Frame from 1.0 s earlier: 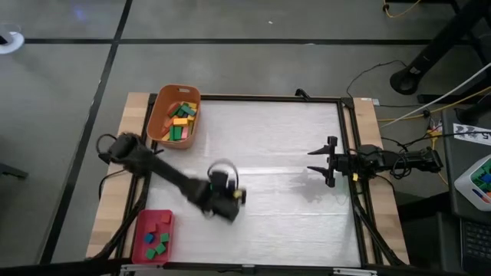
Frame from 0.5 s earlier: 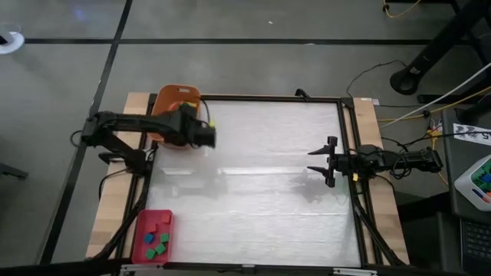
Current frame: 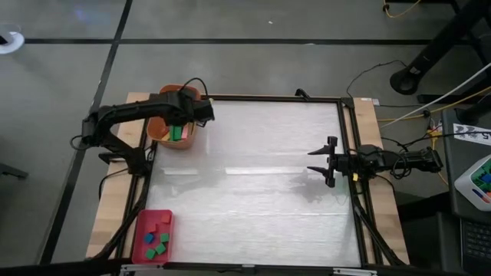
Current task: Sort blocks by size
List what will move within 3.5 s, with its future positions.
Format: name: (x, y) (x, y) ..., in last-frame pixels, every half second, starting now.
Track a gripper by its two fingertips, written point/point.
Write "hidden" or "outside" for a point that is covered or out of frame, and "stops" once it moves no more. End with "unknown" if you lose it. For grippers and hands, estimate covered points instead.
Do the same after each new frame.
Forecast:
robot's left gripper: (181, 107)/(188, 109) (178, 99)/(184, 103) (178, 117)/(184, 120) (186, 130)/(191, 133) (209, 130)/(212, 135) (207, 146)/(207, 152) (199, 149)/(199, 155) (199, 153)/(200, 159)

